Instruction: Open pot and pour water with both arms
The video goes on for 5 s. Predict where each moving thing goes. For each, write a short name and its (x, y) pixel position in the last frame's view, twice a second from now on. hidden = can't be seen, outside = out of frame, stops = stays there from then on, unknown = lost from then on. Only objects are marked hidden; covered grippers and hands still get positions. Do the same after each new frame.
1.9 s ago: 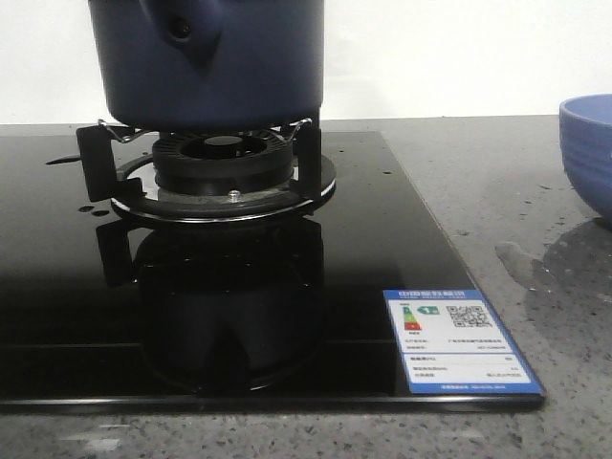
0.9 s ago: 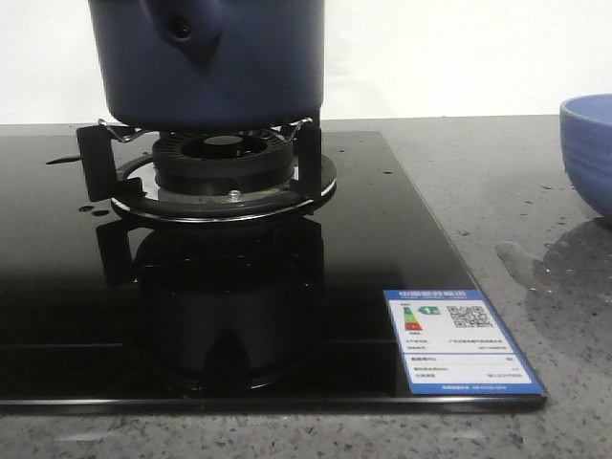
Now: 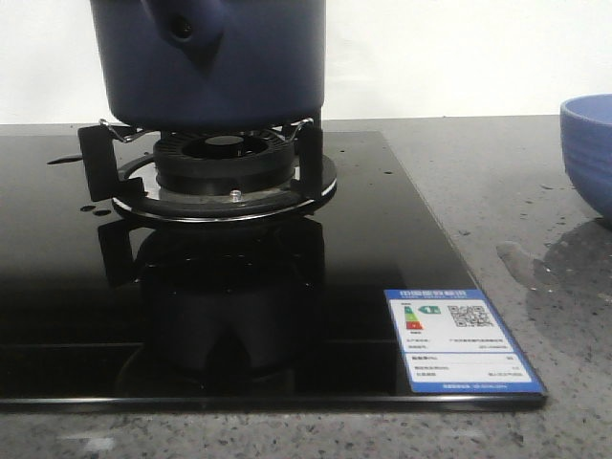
light blue bowl: (590, 153) (590, 153) (590, 153) (590, 153) (590, 153) (584, 95) (578, 37) hidden hidden hidden hidden

